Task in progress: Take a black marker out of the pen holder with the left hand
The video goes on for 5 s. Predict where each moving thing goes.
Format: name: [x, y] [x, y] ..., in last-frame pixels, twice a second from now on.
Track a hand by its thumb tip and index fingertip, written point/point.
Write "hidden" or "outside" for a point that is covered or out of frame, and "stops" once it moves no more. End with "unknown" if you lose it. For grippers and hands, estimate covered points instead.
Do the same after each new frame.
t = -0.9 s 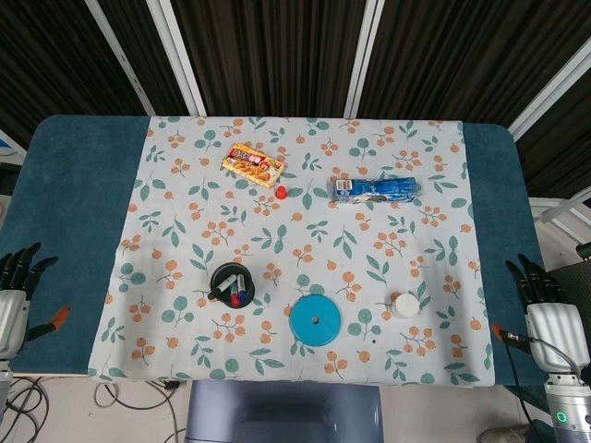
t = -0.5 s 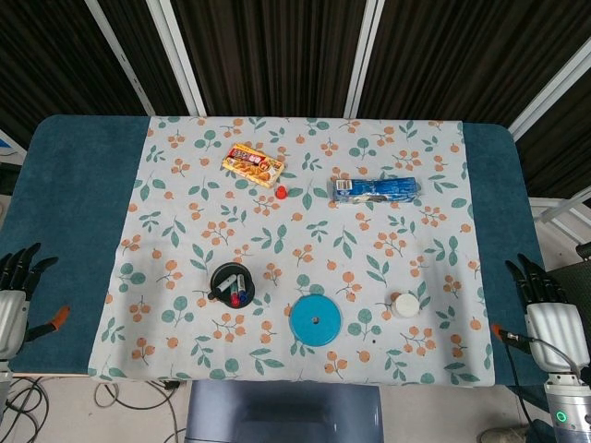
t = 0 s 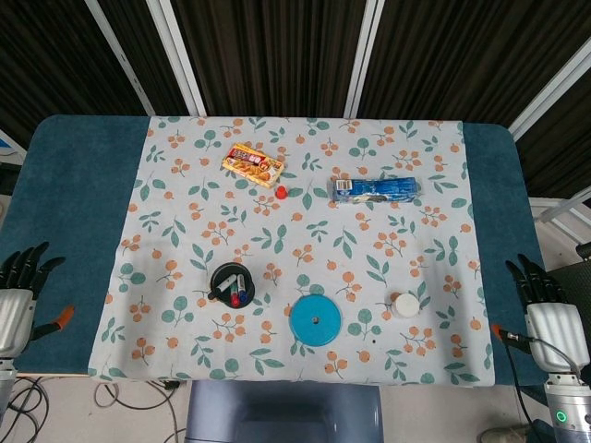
black-capped white marker: [223, 285] [223, 285] [223, 285] [223, 285] [223, 285] [223, 286] [224, 286] [222, 283] [203, 269] [175, 257] [165, 244]
left robot hand: [73, 306]/[65, 258] [112, 298]/[112, 259] [178, 296]/[187, 263] [204, 298]/[212, 279] [213, 298]/[215, 287] [214, 298]/[215, 288] [215, 298]/[217, 288] [213, 296]/[215, 287] [188, 286]/[195, 276] [160, 275]/[167, 264] [154, 257]/[160, 248]

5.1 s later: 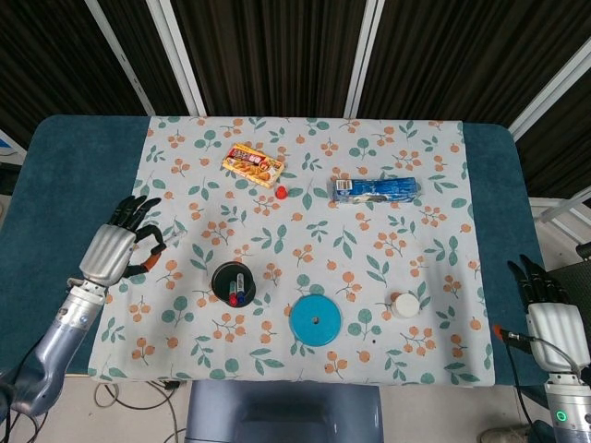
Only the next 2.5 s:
black-capped white marker: [169, 242] [191, 246] [193, 259] [200, 273] stops
left robot hand: [159, 254]/[163, 246] [181, 254]/[187, 246] [175, 266]/[185, 244] [137, 288]/[142, 241] [74, 307]/[66, 254] [64, 309]/[51, 254]

